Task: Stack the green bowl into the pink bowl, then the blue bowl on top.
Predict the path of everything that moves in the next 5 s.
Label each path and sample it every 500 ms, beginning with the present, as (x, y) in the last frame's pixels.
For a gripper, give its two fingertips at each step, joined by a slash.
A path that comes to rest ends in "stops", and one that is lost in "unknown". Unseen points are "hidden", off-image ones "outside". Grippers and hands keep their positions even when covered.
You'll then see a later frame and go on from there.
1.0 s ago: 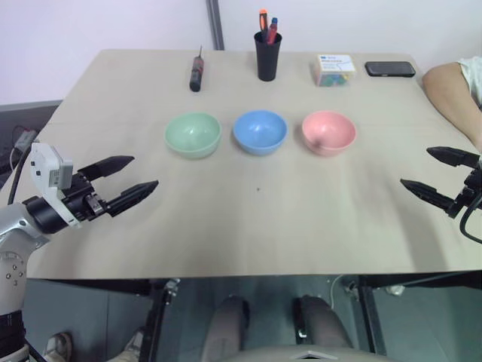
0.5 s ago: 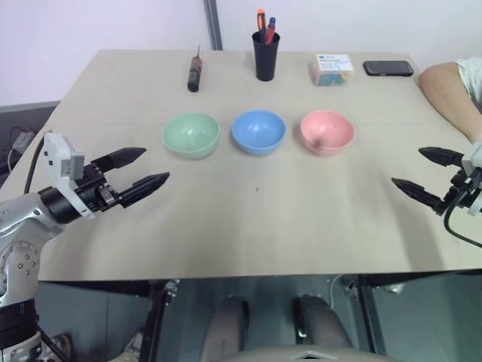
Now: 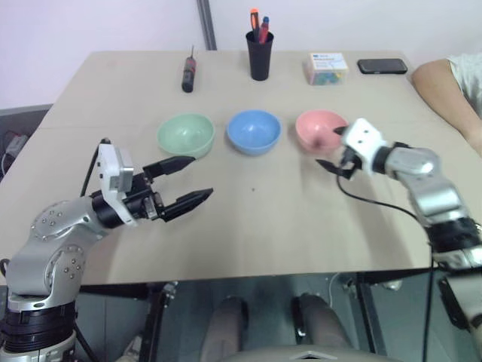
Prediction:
pink bowl: (322, 131) (325, 127) (318, 141) (309, 165) (304, 174) (307, 174) (310, 175) (306, 174) (307, 175) (310, 177) (310, 178)
green bowl: (186, 136) (185, 134) (190, 134) (193, 134) (191, 134) (199, 130) (234, 125) (308, 157) (308, 167) (311, 171) (312, 171)
blue bowl: (254, 132) (253, 131) (257, 131) (260, 131) (257, 131) (260, 130) (266, 130) (261, 130) (263, 130) (278, 124) (282, 123)
left gripper: (196, 158)/(214, 189) (188, 157)/(209, 189) (184, 149)/(208, 180) (179, 138)/(206, 166) (176, 127)/(194, 149) (199, 140)/(207, 153) (237, 146)/(242, 154) (300, 176)/(297, 184) (256, 123)/(255, 147) (262, 127)/(259, 148) (261, 122)/(256, 147)
right gripper: (333, 130)/(315, 160) (327, 135)/(310, 152) (314, 148)/(301, 166) (305, 157)/(292, 189) (318, 144)/(297, 179) (332, 146)/(308, 180) (360, 159)/(332, 190) (386, 167)/(349, 195) (371, 161)/(337, 192) (364, 164)/(333, 195) (365, 166)/(333, 197)

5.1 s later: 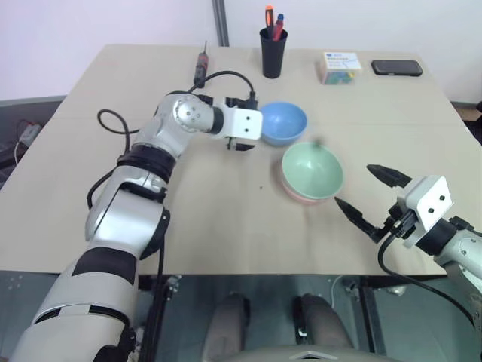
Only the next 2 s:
blue bowl: (282, 123) (278, 122) (285, 120) (317, 130) (309, 160)
left gripper: (261, 120)/(255, 146) (276, 129)/(271, 152) (281, 141)/(279, 149) (297, 148)/(299, 158) (277, 131)/(286, 158)
right gripper: (366, 166)/(334, 197) (372, 164)/(339, 194) (378, 166)/(344, 195) (391, 173)/(356, 200) (379, 170)/(350, 199)

